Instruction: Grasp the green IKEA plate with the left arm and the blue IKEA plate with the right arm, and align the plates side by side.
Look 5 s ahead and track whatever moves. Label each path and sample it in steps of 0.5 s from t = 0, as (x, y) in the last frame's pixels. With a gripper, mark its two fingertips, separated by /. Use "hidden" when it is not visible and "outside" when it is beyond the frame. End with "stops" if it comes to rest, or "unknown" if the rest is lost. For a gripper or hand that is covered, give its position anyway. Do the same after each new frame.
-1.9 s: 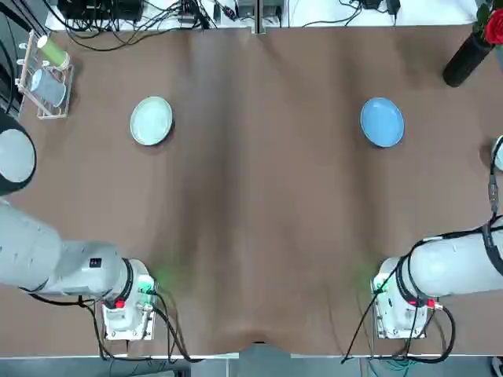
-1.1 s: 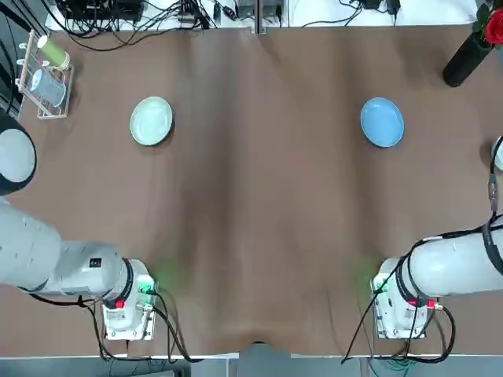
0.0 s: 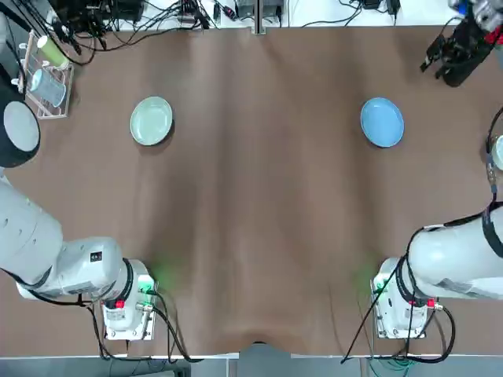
green plate: (151, 121) (151, 121) (151, 121) (151, 121) (151, 121) (151, 121) (151, 121) (151, 121) (153, 121) (158, 120) (161, 120)
blue plate: (382, 123) (382, 123) (382, 123) (382, 123) (380, 122) (368, 121) (356, 120) (345, 119) (334, 118) (321, 117) (311, 116)
left gripper: (79, 53)/(105, 48) (96, 85)/(118, 80) (108, 104)/(129, 100) (119, 119)/(139, 116) (122, 120)/(142, 117) (124, 122)/(144, 119) (126, 122)/(146, 119) (129, 123)/(149, 120) (131, 122)/(151, 120) (138, 123)/(156, 123) (141, 124)/(160, 123)
right gripper: (422, 70)/(437, 77) (408, 97)/(420, 104) (401, 109)/(412, 116) (395, 119)/(404, 125) (390, 122)/(394, 125) (381, 121)/(384, 123) (369, 119)/(373, 122) (358, 117)/(361, 120) (347, 115)/(351, 119) (336, 116)/(339, 119) (325, 116)/(328, 118)

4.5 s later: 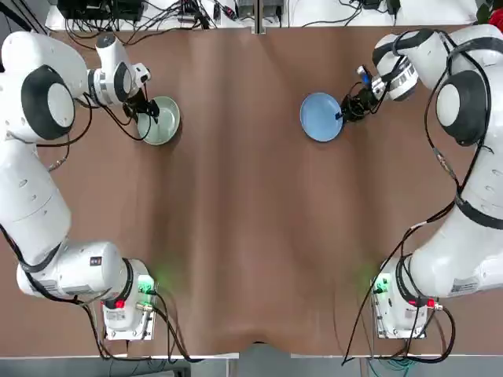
green plate: (158, 120) (161, 120) (164, 120) (167, 120) (170, 120) (175, 118) (182, 114) (188, 111) (191, 108) (195, 106) (199, 103)
blue plate: (321, 117) (311, 116) (300, 114) (290, 113) (287, 112) (281, 110) (273, 108) (265, 107) (262, 105) (259, 104) (255, 103)
left gripper: (138, 123)/(156, 123) (141, 124)/(160, 123) (144, 125)/(164, 123) (147, 126)/(167, 124) (149, 127)/(169, 124) (155, 125)/(174, 118) (162, 114)/(180, 105) (168, 105)/(186, 95) (172, 102)/(190, 92) (175, 99)/(193, 89) (179, 97)/(196, 86)
right gripper: (336, 116)/(339, 119) (325, 116)/(328, 118) (314, 115)/(317, 118) (305, 114)/(308, 118) (301, 113)/(304, 117) (295, 111)/(298, 115) (287, 110)/(290, 114) (280, 109)/(282, 113) (276, 108)/(279, 112) (272, 107)/(275, 111) (269, 107)/(272, 111)

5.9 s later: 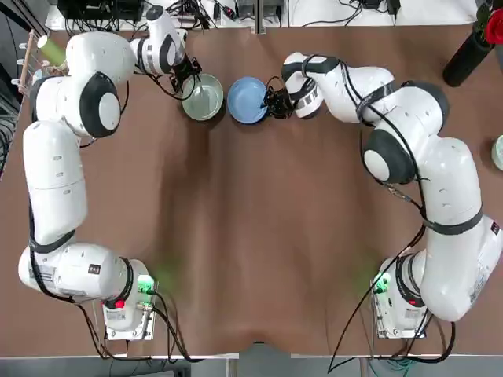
right gripper: (261, 106)/(263, 109) (261, 103)/(266, 111) (260, 99)/(269, 113) (273, 88)/(284, 103) (295, 72)/(308, 84) outside outside outside outside outside outside

